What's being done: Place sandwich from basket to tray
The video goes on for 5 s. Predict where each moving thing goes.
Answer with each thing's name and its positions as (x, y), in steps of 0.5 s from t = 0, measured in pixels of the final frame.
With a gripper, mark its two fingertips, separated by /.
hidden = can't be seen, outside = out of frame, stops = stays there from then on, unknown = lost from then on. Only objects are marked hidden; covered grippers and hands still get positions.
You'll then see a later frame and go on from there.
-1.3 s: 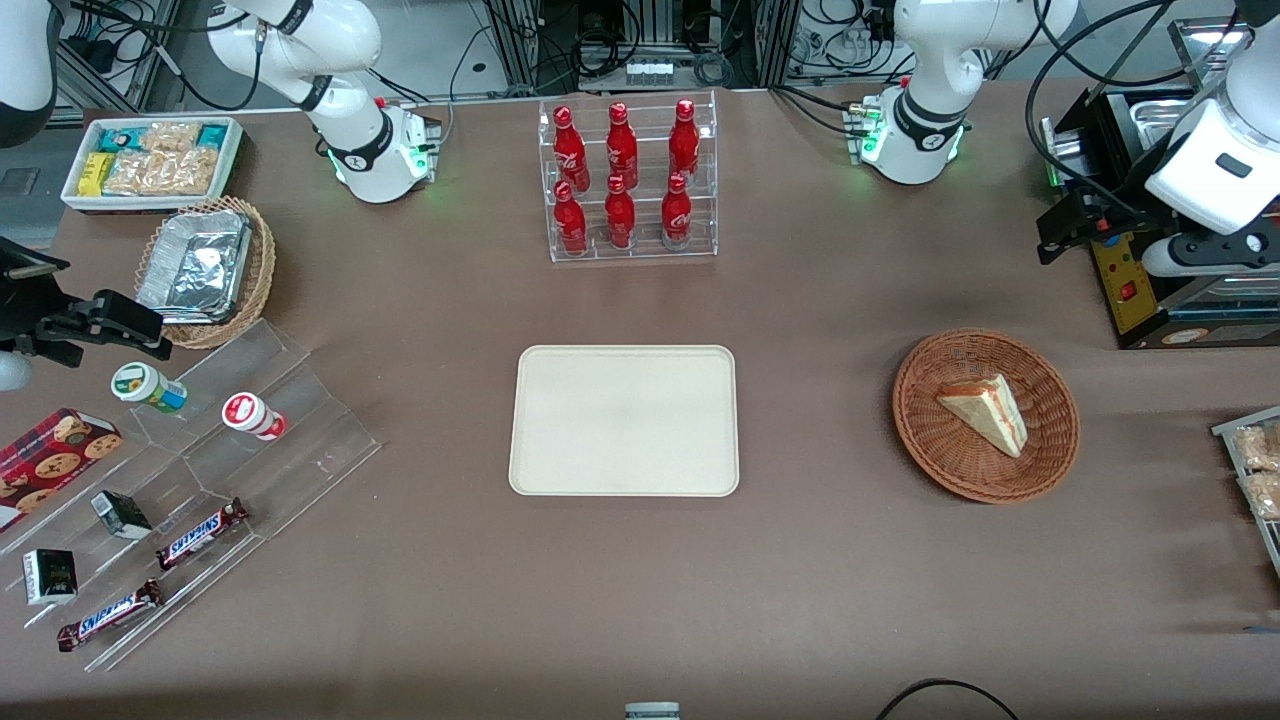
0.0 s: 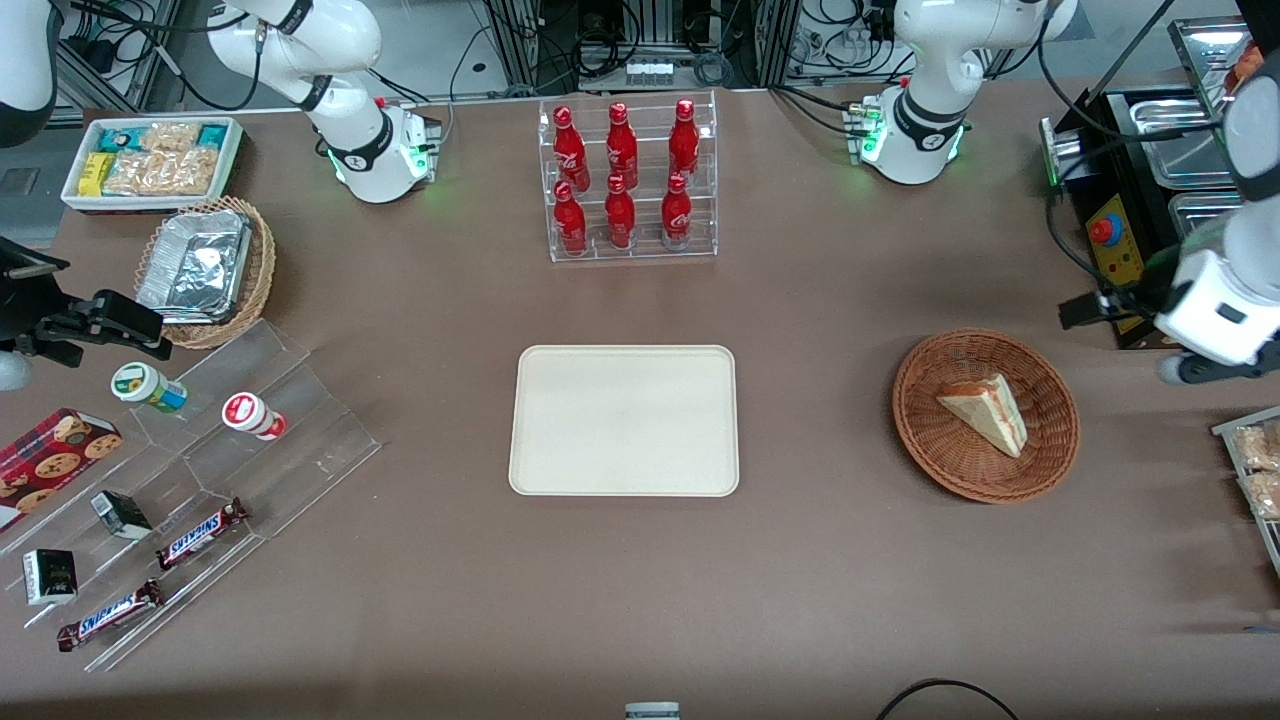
triangular sandwich: (988, 412) (988, 412) (988, 412) (988, 412) (988, 412) (988, 416) (972, 409) (894, 408) (768, 410) (708, 413) (704, 416)
gripper: (1066, 321)/(1141, 306) (1079, 343)/(1145, 319) (1037, 373)/(1088, 341) (1007, 399)/(1048, 365) (983, 417)/(1017, 383) (970, 415)/(986, 399) (974, 401)/(988, 390) (888, 389)/(905, 383) (737, 388)/(757, 387) (695, 394)/(716, 394) (690, 400)/(720, 401)

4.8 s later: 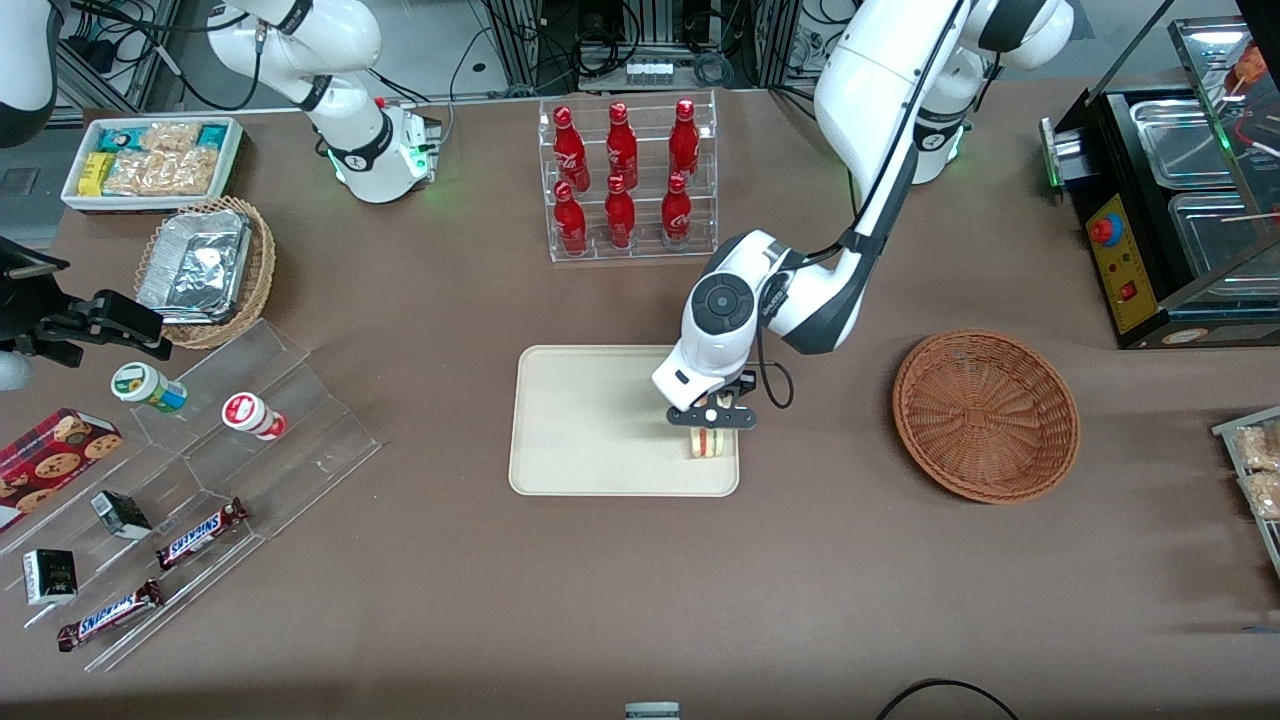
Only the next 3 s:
gripper: (695, 396)/(718, 397) (680, 402)/(725, 403) (743, 398)/(805, 392) (885, 407)/(950, 393) (997, 378)/(1066, 364) (1040, 307)/(1116, 296) (1062, 267)/(1147, 256)

